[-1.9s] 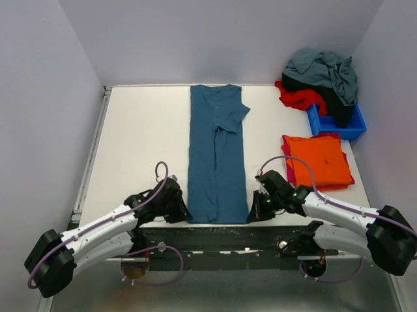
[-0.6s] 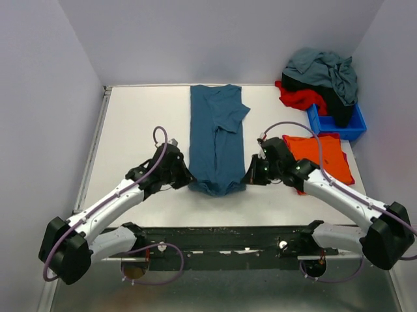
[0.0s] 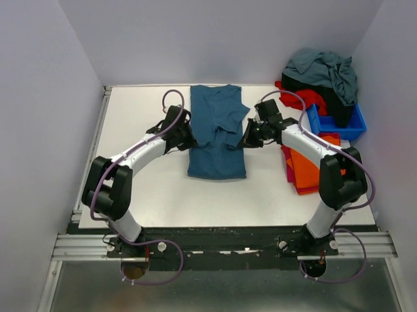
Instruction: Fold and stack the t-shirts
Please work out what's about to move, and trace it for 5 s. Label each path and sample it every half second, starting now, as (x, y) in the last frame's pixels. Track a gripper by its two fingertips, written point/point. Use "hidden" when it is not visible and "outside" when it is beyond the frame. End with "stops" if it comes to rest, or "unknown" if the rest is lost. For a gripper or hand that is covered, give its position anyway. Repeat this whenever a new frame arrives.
robot's left gripper: (197, 144)/(197, 144) (193, 131)/(193, 131) (189, 131)/(198, 127) (195, 134)/(195, 134) (203, 156)/(203, 156) (199, 159)/(199, 159) (201, 166)/(201, 166) (192, 165)/(192, 165) (187, 172)/(194, 171) (188, 171)/(195, 169) (194, 167)/(194, 167)
robot's right gripper: (239, 146)/(239, 146) (241, 131)/(241, 131) (239, 125)/(244, 127) (243, 146)/(243, 146) (225, 165)/(225, 165) (235, 164)/(235, 164) (240, 166)/(240, 166) (249, 165)/(249, 165) (248, 167)/(252, 168) (247, 166)/(249, 166) (247, 167)/(247, 167)

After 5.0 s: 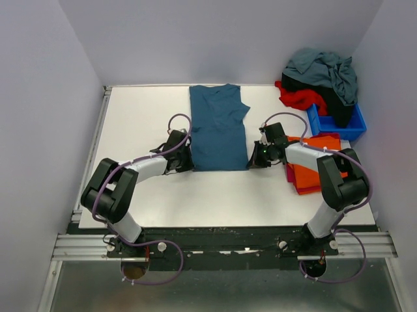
teal blue t-shirt: (219, 128) (219, 137) (222, 151) (221, 143) (222, 136) (223, 133) (223, 133) (222, 139) (222, 165) (225, 182) (225, 187)
robot's left gripper: (194, 168)/(194, 168) (192, 175)/(192, 175) (190, 184)/(190, 184) (190, 145)/(190, 145) (193, 119)/(193, 119) (187, 121)/(201, 114) (193, 131)/(202, 127) (200, 136)/(200, 136) (198, 172)/(198, 172) (189, 169)/(200, 167) (192, 169)/(202, 167)
robot's right gripper: (247, 167)/(247, 167) (251, 170)/(251, 170) (258, 181)/(258, 181) (253, 142)/(253, 142) (250, 112)/(251, 112) (248, 111)/(259, 116) (246, 128)/(254, 132) (248, 143)/(248, 143) (253, 181)/(253, 181) (256, 173)/(264, 174) (252, 173)/(259, 174)

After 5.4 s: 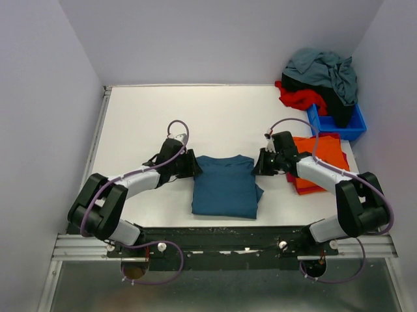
teal blue t-shirt: (225, 187) (225, 187) (225, 187) (224, 183) (224, 178) (223, 175) (224, 175) (224, 173) (227, 169) (248, 158) (292, 158)
robot's left gripper: (194, 172)/(203, 171) (197, 170)/(201, 169) (199, 168)/(199, 168) (195, 162)/(195, 162) (194, 148)/(194, 148) (186, 151)/(201, 147) (187, 159)/(199, 155) (195, 155)/(201, 153) (198, 152)/(198, 152) (217, 141)/(217, 141) (268, 145)/(268, 145)
robot's right gripper: (253, 173)/(253, 173) (252, 173)/(252, 173) (252, 171)/(252, 171) (252, 166)/(252, 166) (248, 146)/(248, 146) (244, 145)/(255, 148) (243, 154)/(254, 157) (243, 153)/(247, 154) (246, 150)/(246, 150) (268, 135)/(268, 135) (327, 134)/(327, 134)

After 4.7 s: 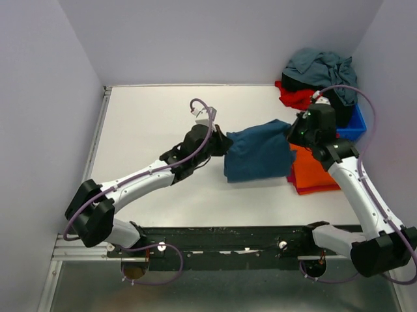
teal blue t-shirt: (259, 153) (308, 161) (323, 164) (327, 158) (325, 156) (321, 155) stops
robot's left gripper: (232, 141)/(232, 141) (285, 153)/(285, 153) (303, 152)/(303, 152) (301, 142)/(301, 142) (300, 137)/(300, 137) (288, 131)/(295, 130) (280, 119)/(281, 119) (308, 138)/(308, 138) (294, 146)/(294, 146) (304, 153)/(304, 153) (307, 173)/(307, 173)
robot's right gripper: (288, 132)/(288, 132) (344, 139)/(344, 139) (360, 145)/(360, 145) (364, 137)/(364, 137) (361, 135)/(361, 135) (346, 130)/(349, 133) (352, 121)/(352, 121) (339, 139)/(339, 139) (329, 147)/(329, 147) (340, 145)/(340, 145) (336, 167)/(336, 167)

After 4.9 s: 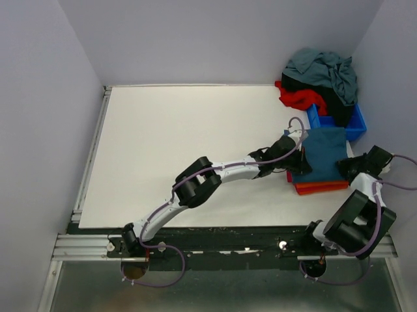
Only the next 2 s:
robot's left gripper: (311, 169)/(311, 169) (303, 170)/(303, 170) (234, 128)/(238, 128) (176, 152)/(196, 150) (167, 160)/(188, 158)
robot's right gripper: (338, 164)/(338, 164) (344, 162)/(344, 162) (302, 123)/(318, 133) (262, 155)/(279, 155) (261, 159)/(277, 159)

